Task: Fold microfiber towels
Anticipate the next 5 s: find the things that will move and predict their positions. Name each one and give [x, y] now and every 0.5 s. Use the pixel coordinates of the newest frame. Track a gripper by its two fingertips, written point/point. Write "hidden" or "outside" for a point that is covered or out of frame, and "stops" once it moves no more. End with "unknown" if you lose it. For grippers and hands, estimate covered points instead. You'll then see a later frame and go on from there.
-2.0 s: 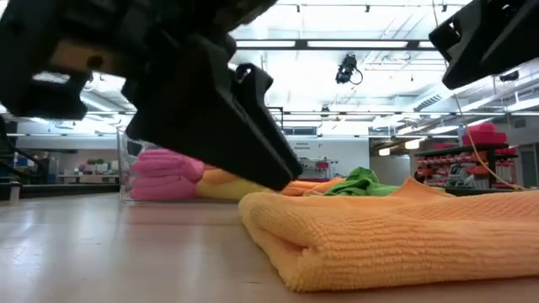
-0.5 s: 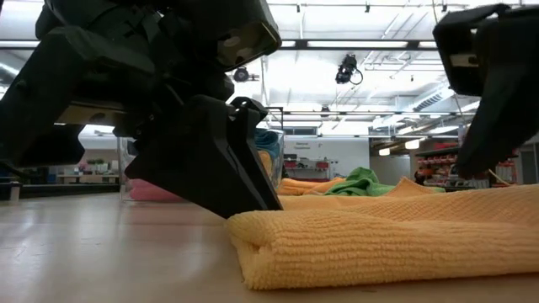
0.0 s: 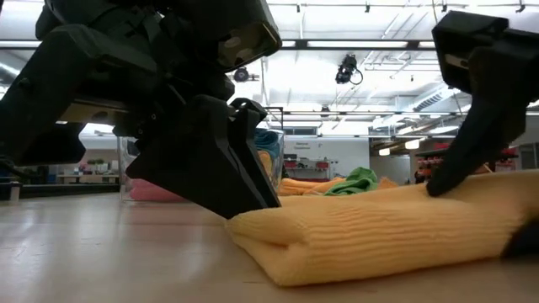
orange microfiber towel: [396, 229] [411, 215] [426, 201] [437, 188] [434, 181] [417, 189] [411, 196] [411, 199] [405, 209] [409, 213] [415, 216]
robot's left gripper: [277, 223]/[268, 233] [275, 224]/[266, 233] [272, 151]/[260, 152] [278, 193]/[268, 199] [276, 226]/[268, 234] [287, 220]/[281, 228] [288, 218]/[282, 226] [290, 217]/[284, 224] [290, 217]/[285, 223] [294, 215]/[291, 219] [272, 185]/[269, 188]
robot's right gripper: [489, 249]/[423, 195] [479, 240]/[461, 229] outside outside [517, 169]/[501, 174] [478, 188]/[467, 192] [455, 194]/[442, 197] [466, 193]/[418, 204] [406, 46]/[363, 81] [371, 132]/[331, 149] [368, 225]/[344, 216]

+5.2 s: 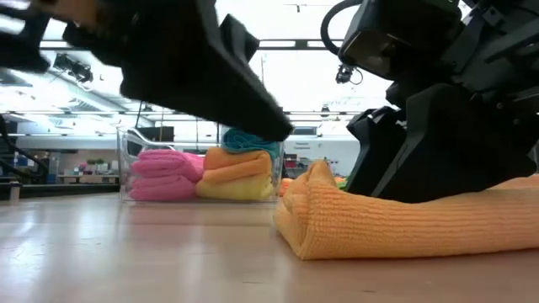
orange microfiber towel: [417, 216] [419, 216] [420, 215] [421, 216] [421, 217] [419, 221] [417, 223] [418, 225] [421, 229] stops
robot's left gripper: [287, 136]/[285, 137] [347, 185]/[348, 193] [313, 223]/[308, 240] [312, 224]/[307, 240] [311, 214]/[307, 229] [314, 211]/[310, 226] [384, 104]/[392, 88] [383, 241]/[397, 252] [382, 244]/[395, 255] stops
robot's right gripper: [367, 234]/[344, 224] [367, 235]/[345, 226] [408, 208]/[381, 202] [445, 169]/[418, 166] [453, 56]/[417, 83] [456, 209]/[420, 204] [467, 233]/[427, 223] [469, 226]/[428, 219] [462, 195]/[423, 190] [464, 107]/[422, 119] [533, 233]/[486, 223]

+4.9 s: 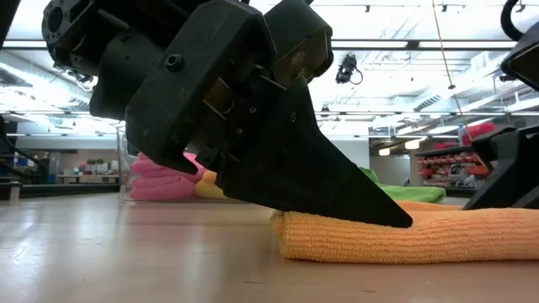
orange microfiber towel: [421, 232] [421, 230] [421, 229] [411, 230] [406, 229] [399, 228] [374, 226] [348, 219] [335, 222] [355, 224] [388, 223]
robot's left gripper: [382, 246]/[395, 257] [381, 248]/[395, 258] [381, 250]/[394, 259] [383, 211]/[390, 212] [342, 210]/[344, 216] [354, 200]/[355, 202] [363, 186]/[366, 183] [319, 165]/[314, 164] [306, 166]/[298, 162] [250, 199]/[221, 202] [286, 202]/[263, 202]
robot's right gripper: [517, 251]/[476, 238] [537, 160]/[497, 164] outside/[518, 160] outside outside outside [500, 235]/[470, 222] [436, 197]/[419, 187] [450, 178]/[431, 171] [467, 177]/[438, 172] [436, 221]/[418, 212]

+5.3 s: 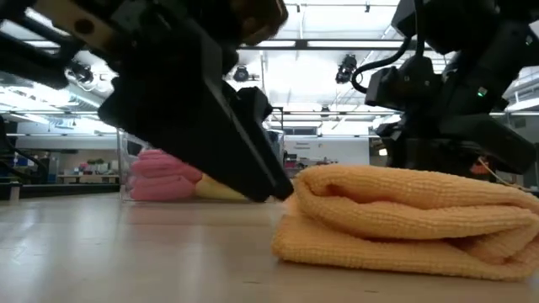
orange microfiber towel: [408, 223] [408, 223] [408, 224] [415, 225] [413, 215] [412, 204] [405, 194] [390, 170] [381, 167] [384, 180] [397, 195]
robot's left gripper: [286, 196]/[265, 197] [292, 139]/[234, 182] [338, 167]/[268, 255] [352, 177]/[299, 241] [337, 192]/[334, 196] [351, 179]/[351, 179] [353, 157]/[353, 156] [339, 131]/[340, 129] [338, 130]/[339, 129] [338, 128]/[340, 125] [327, 106]/[329, 101]
robot's right gripper: [390, 216]/[380, 209] [409, 210]/[396, 202] [409, 196]/[395, 190] [410, 132]/[391, 135] [436, 93]/[410, 104] [497, 59]/[428, 85] [473, 144]/[400, 129] [437, 84]/[392, 79] [394, 142]/[364, 128] [377, 159]/[371, 154] [439, 225]/[435, 223]

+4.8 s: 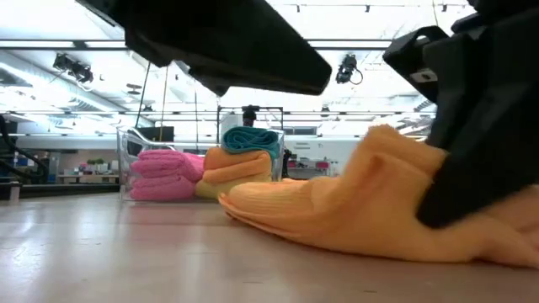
orange microfiber towel: [394, 202] [401, 184] [392, 164] [358, 166] [345, 181] [351, 196] [358, 210] [350, 187] [323, 173] [286, 176] [259, 180]
robot's left gripper: [327, 91]/[328, 86] [321, 183]/[322, 184] [319, 218]/[320, 220] [311, 222]/[312, 224] [296, 229]/[296, 233] [292, 160]/[293, 160] [266, 173]/[267, 178] [271, 222]/[271, 230] [274, 219]/[275, 226] [279, 215]/[280, 223] [268, 195]/[267, 203]
robot's right gripper: [416, 208]/[413, 206] [445, 225]/[441, 224] [436, 147]/[431, 146] [339, 129]/[333, 129] [309, 147]/[293, 145] [358, 151]/[341, 151] [469, 174]/[446, 175] [450, 72]/[429, 74] [313, 78]/[299, 75] [255, 114]/[244, 110] [249, 133]/[239, 129]

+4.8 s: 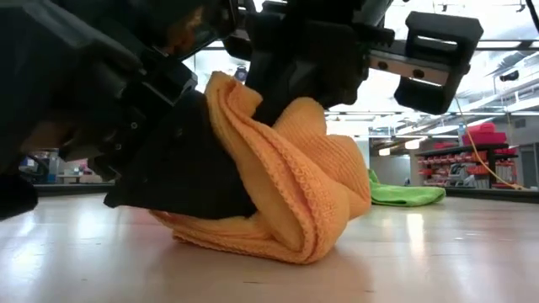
orange microfiber towel: [278, 181] [239, 181] [236, 189] [232, 180] [218, 167] [214, 204] [209, 206] [204, 203] [214, 197] [224, 191] [232, 188]
robot's left gripper: [275, 216]/[276, 223] [242, 156]/[237, 161] [144, 156]/[137, 159] [149, 229]/[147, 231] [158, 229]/[157, 231] [161, 228]/[158, 230] [161, 227]/[158, 231] [124, 162]/[113, 166] [172, 119]/[170, 119] [133, 165]/[130, 165] [145, 161]/[140, 163]
robot's right gripper: [251, 135]/[240, 130] [251, 132]/[241, 128] [258, 133]/[247, 129] [243, 117]/[232, 112] [200, 68]/[189, 62] [185, 168]/[171, 160] [156, 156]/[122, 136] [166, 165]/[137, 150] [168, 167]/[139, 153] [193, 126]/[165, 119] [264, 52]/[227, 64]

